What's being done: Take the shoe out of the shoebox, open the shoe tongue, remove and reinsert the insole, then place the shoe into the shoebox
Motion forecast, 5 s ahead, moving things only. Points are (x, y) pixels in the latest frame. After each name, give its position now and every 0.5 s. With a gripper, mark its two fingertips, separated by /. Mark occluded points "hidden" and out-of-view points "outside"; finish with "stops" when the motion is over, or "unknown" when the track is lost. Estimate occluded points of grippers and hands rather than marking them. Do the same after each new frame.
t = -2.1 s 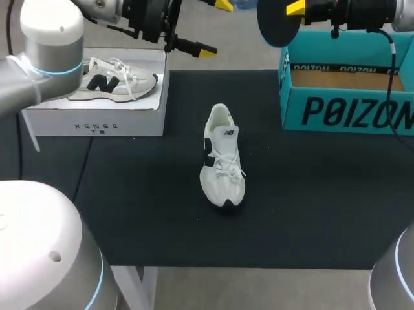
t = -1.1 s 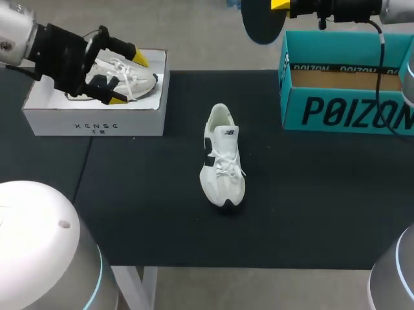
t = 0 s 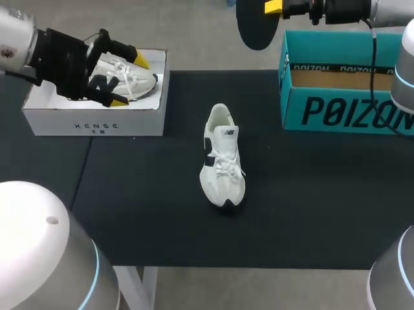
black insole: (260, 8) (253, 24) (239, 50) (226, 62) (222, 66) (217, 81) (219, 88) (220, 103) (221, 111) (221, 117) (221, 123)
robot's right gripper: (265, 9)/(265, 10) (258, 35)/(259, 36) (243, 67)/(244, 68) (229, 79)/(230, 79) (228, 85)/(228, 85) (220, 99)/(221, 100) (224, 105)/(225, 105) (226, 120)/(227, 120) (226, 124)/(229, 125) (224, 115)/(226, 116) (227, 130)/(228, 130)

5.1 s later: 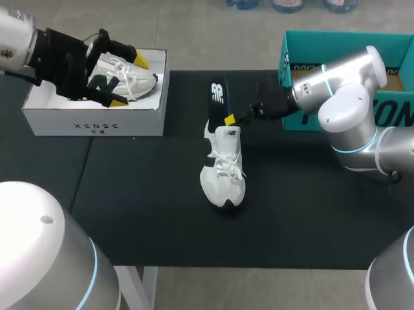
black insole: (221, 124) (221, 130) (221, 137) (222, 142) (223, 149) (224, 155) (224, 159) stops
robot's right gripper: (226, 124)/(229, 125) (223, 116)/(223, 116) (226, 131)/(227, 131) (221, 113)/(224, 114) (224, 128)/(225, 128) (222, 120)/(227, 121) (223, 129)/(224, 129) (220, 131)/(220, 131) (216, 122)/(226, 123) (216, 112)/(232, 112) (222, 112)/(223, 112)

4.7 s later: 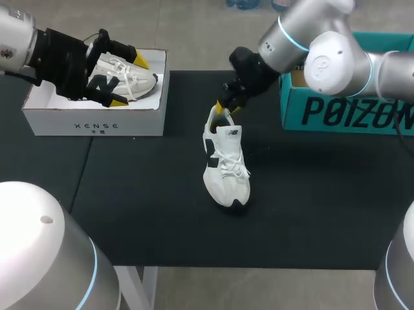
robot's right gripper: (217, 112)/(228, 111) (228, 115)/(228, 115) (225, 120)/(226, 120) (229, 129)/(229, 129) (223, 137)/(224, 137) (219, 133)/(220, 133) (225, 144)/(225, 144) (215, 139)/(215, 139) (223, 133)/(224, 133) (221, 129)/(221, 129) (227, 128)/(227, 128)

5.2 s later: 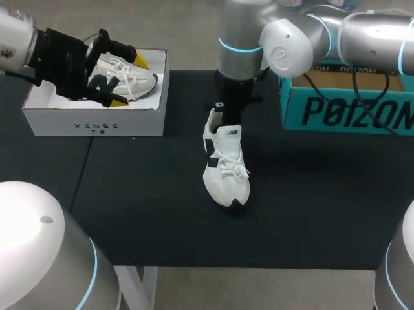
robot's right gripper: (229, 132)/(229, 132) (227, 140)/(227, 140) (220, 141)/(227, 141) (208, 144)/(238, 142) (205, 141)/(236, 140) (208, 140)/(239, 138) (207, 122)/(238, 121) (227, 139)/(243, 140) (236, 148)/(236, 148) (225, 146)/(226, 146) (220, 140)/(220, 140)

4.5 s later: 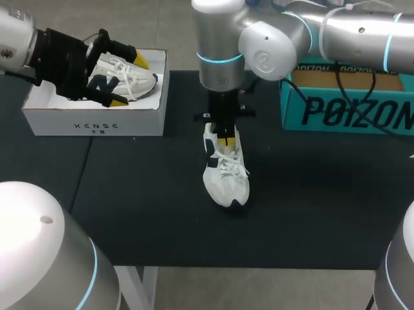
white sneaker: (226, 158) (226, 158) (226, 158) (226, 158) (226, 158) (226, 158) (227, 153) (236, 131) (252, 109) (269, 87) (288, 67)
black insole: hidden hidden (224, 159) (224, 159) (224, 159) (224, 159) (226, 155) (236, 134) hidden hidden hidden
robot's right gripper: (225, 146)/(226, 146) (220, 140)/(220, 140) (231, 127)/(231, 127) (236, 111)/(236, 111) (229, 109)/(229, 104) (221, 114)/(221, 100) (224, 121)/(224, 114) (234, 92)/(235, 89) (248, 77)/(249, 73) (265, 63)/(267, 59) (320, 34)/(323, 31)

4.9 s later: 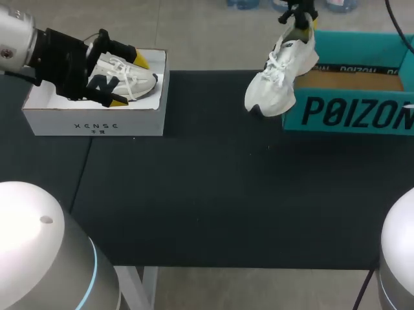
white sneaker: (283, 70) (305, 58) (327, 46) (346, 40) (349, 56) (353, 73) (357, 85) (357, 95) stops
robot's right gripper: (309, 36)/(312, 33) (361, 23)/(366, 21) (396, 34)/(401, 34) (399, 35)/(404, 35) outside (408, 65)/(412, 65) (405, 84)/(410, 84) (402, 99)/(406, 99) (398, 93)/outside (391, 64)/outside (381, 48)/(413, 50)

